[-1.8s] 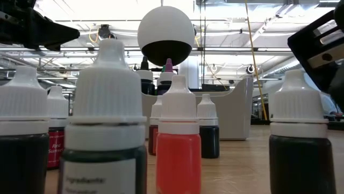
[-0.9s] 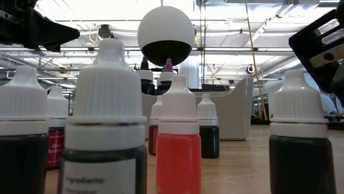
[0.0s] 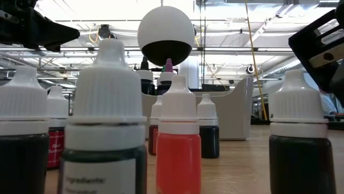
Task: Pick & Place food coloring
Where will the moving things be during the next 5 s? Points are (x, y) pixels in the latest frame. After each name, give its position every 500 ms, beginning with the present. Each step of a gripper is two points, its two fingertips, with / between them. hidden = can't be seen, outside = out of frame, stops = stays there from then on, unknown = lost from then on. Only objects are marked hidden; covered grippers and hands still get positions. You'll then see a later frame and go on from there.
yellow food coloring bottle: hidden hidden hidden hidden (195, 22) (200, 53) (208, 72) (213, 67) (215, 67) stops
robot's right gripper: outside outside outside outside outside (195, 56)/(197, 58) (200, 70)/(201, 72) (207, 60)/(208, 63) (207, 61)/(208, 63) (209, 64)/(210, 66) (209, 64)/(210, 66)

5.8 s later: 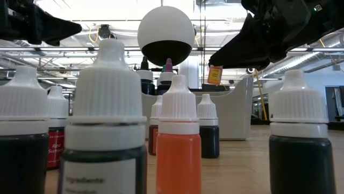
yellow food coloring bottle: (216, 70) (216, 70) (216, 70) (214, 71) (210, 72) (206, 74) (207, 75) stops
robot's left gripper: (82, 26)/(80, 25) (82, 27)/(80, 27) (81, 28)/(80, 27) (81, 37)/(80, 36) (81, 42)/(79, 41) (80, 42)/(78, 41) (80, 41)/(78, 40) (80, 41)/(78, 40) (80, 37)/(79, 36) (81, 38)/(80, 37) (79, 35)/(78, 34)
robot's right gripper: (209, 64)/(211, 66) (209, 64)/(211, 66) (209, 64)/(211, 66) (207, 65)/(209, 67) (203, 69)/(204, 70) (201, 69)/(202, 71) (201, 71)/(203, 73) (201, 71)/(203, 72) (201, 71)/(203, 72) (201, 71)/(202, 73) (199, 68)/(200, 70)

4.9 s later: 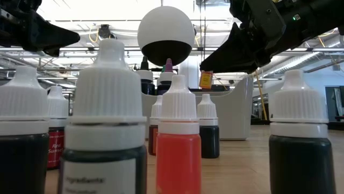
yellow food coloring bottle: (207, 74) (200, 85) (201, 86) (199, 85) (195, 72) (209, 72) (215, 81) (212, 78) (212, 80) (210, 83) (201, 90)
robot's right gripper: (200, 69)/(202, 71) (195, 83)/(196, 84) (202, 76)/(203, 78) (194, 87)/(195, 88) (186, 65)/(188, 66) (202, 64)/(205, 66) (209, 79)/(211, 80) (206, 75)/(208, 76) (206, 75)/(208, 76) (203, 82)/(205, 83) (195, 88)/(197, 88)

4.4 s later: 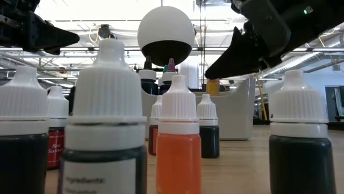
yellow food coloring bottle: (213, 81) (200, 90) (201, 91) (201, 92) (199, 94) (198, 94) (196, 91) (192, 86) (190, 84) (189, 83) hidden
robot's right gripper: (206, 78)/(208, 79) (194, 88)/(197, 88) (195, 89)/(197, 89) (194, 92)/(197, 93) (194, 93)/(196, 93) (192, 92)/(194, 92) (191, 92)/(193, 91) (186, 72)/(189, 72) (194, 62)/(198, 63) (185, 85)/(189, 84) (183, 101)/(187, 100)

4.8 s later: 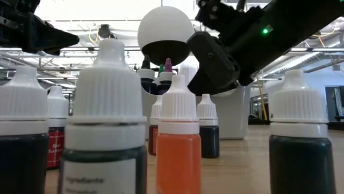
white plastic caddy: (182, 111) (180, 111) (178, 111) (178, 111) (175, 110) (173, 109) (172, 111) (171, 111) (171, 111) (173, 111) (179, 111)
robot's left gripper: (79, 38)/(77, 37) (79, 38)/(77, 37) (79, 38)/(77, 37) (79, 38)/(77, 37) (79, 38)/(77, 37) (79, 38)/(77, 37) (72, 33)/(70, 32) (50, 88)/(50, 88) (81, 91)/(81, 91) (109, 111)/(109, 111) (122, 114)/(122, 114)
robot's right gripper: (185, 99)/(188, 98) (184, 103)/(187, 102) (182, 107)/(186, 106) (182, 108)/(186, 107) (181, 111)/(186, 109) (180, 103)/(187, 101) (192, 40)/(195, 40) (249, 72)/(249, 72) (261, 105)/(261, 105) (249, 115)/(249, 115) (237, 127)/(237, 127)

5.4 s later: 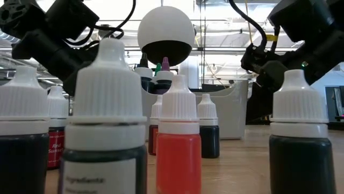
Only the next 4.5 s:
robot's left gripper: (127, 114)/(127, 114) (128, 114)/(128, 114) (133, 108)/(133, 108) (106, 100)/(105, 100) (105, 110)/(105, 110) (125, 96)/(125, 96) (128, 101)/(128, 101) (124, 103)/(124, 103) (113, 110)/(112, 109) (91, 111)/(85, 111)
robot's right gripper: (235, 125)/(235, 125) (236, 126)/(236, 126) (237, 126)/(237, 126) (242, 130)/(242, 130) (238, 127)/(238, 127) (237, 122)/(237, 122) (238, 128)/(238, 128) (239, 129)/(239, 129) (243, 132)/(243, 132) (290, 141)/(290, 141)

